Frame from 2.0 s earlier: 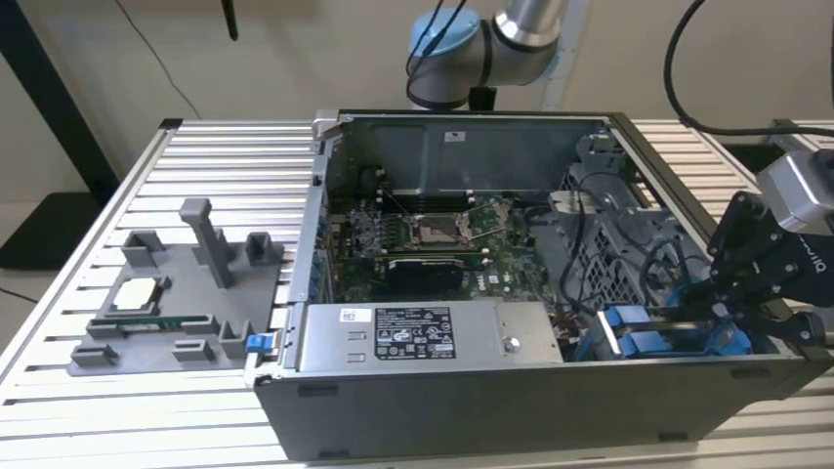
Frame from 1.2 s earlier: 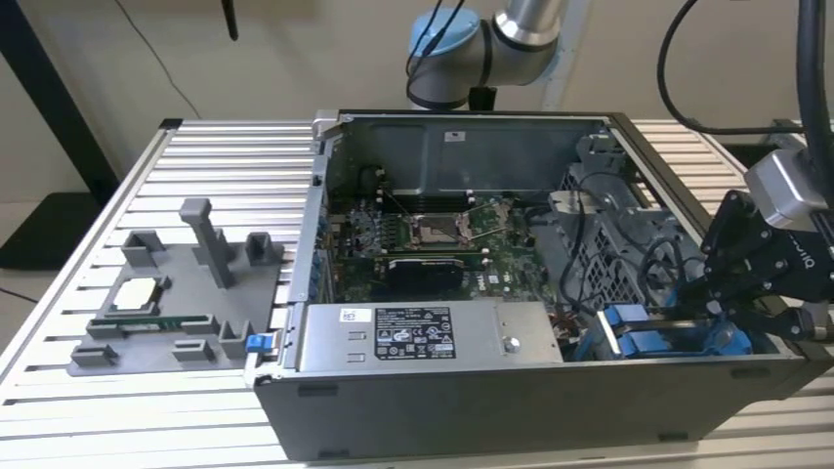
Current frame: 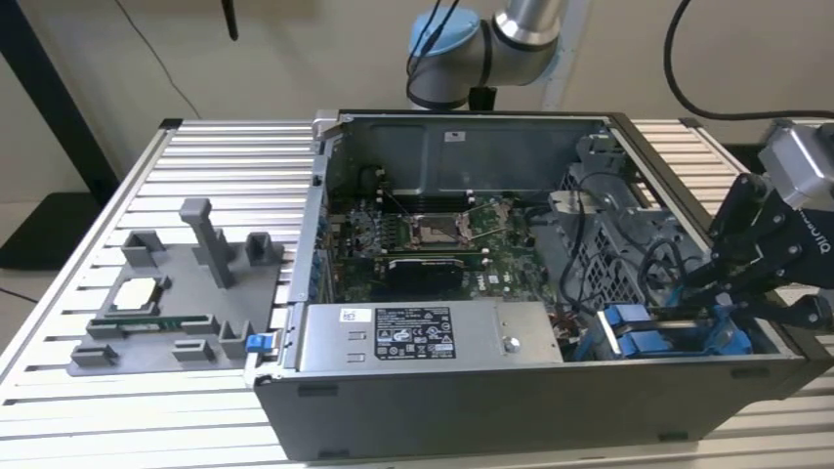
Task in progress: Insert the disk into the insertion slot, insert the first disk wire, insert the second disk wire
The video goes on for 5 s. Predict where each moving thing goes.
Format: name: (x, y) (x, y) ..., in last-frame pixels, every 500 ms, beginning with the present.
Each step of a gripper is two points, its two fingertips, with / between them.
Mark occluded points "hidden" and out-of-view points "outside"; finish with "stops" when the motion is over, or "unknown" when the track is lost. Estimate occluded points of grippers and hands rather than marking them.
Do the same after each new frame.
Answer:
gripper: (687, 246)/(719, 330) (695, 235)/(728, 321) (699, 229)/(734, 316) (703, 230)/(741, 316) (706, 223)/(744, 307) (712, 227)/(755, 310) (709, 224)/(754, 303) (707, 225)/(755, 303) (713, 224)/(765, 303) (716, 229)/(769, 307) (715, 233)/(769, 310)

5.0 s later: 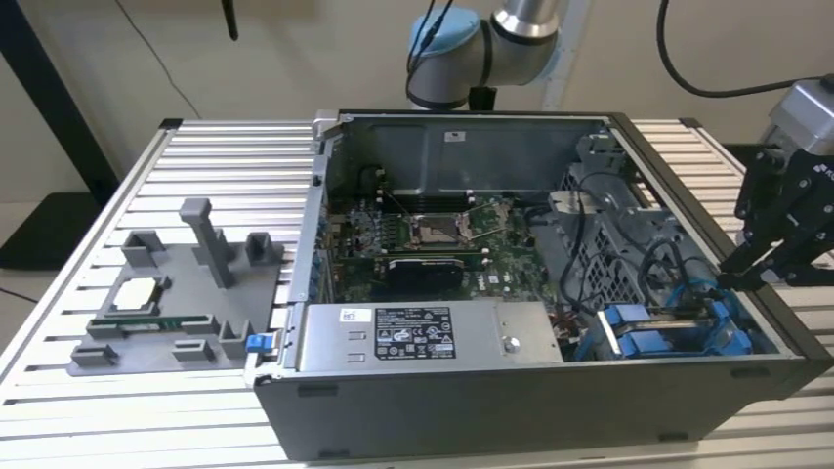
gripper: (715, 233)/(769, 310) (714, 233)/(767, 310) (713, 234)/(766, 311) (712, 236)/(765, 313) (712, 236)/(765, 313) (727, 280)/(727, 280) (727, 280)/(727, 280) (731, 272)/(731, 272) (729, 266)/(729, 266) (721, 262)/(721, 262) (706, 261)/(706, 261)

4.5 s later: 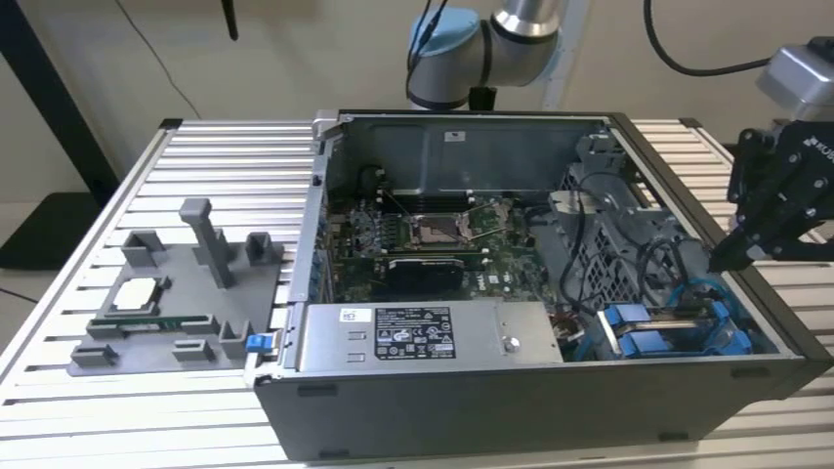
black disk power cable: (669, 255) (662, 253) (655, 251) (649, 251) (645, 252) (643, 254) (642, 255) stops
gripper: (721, 262)/(721, 262) (706, 261)/(706, 261) (691, 261)/(691, 261) (679, 262)/(679, 262) (670, 262)/(670, 262) (667, 261)/(667, 261) (668, 265)/(668, 265) (668, 267)/(668, 267) (668, 267)/(668, 267) (668, 269)/(668, 269) (667, 274)/(667, 274)

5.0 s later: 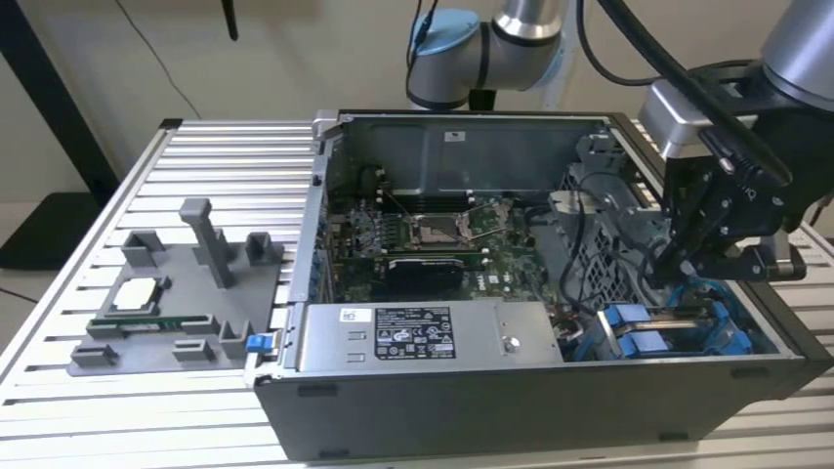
gripper: (667, 274)/(667, 274) (667, 279)/(667, 279) (666, 284)/(666, 284) (670, 287)/(670, 287) (676, 289)/(676, 289) (677, 290)/(677, 290) stops

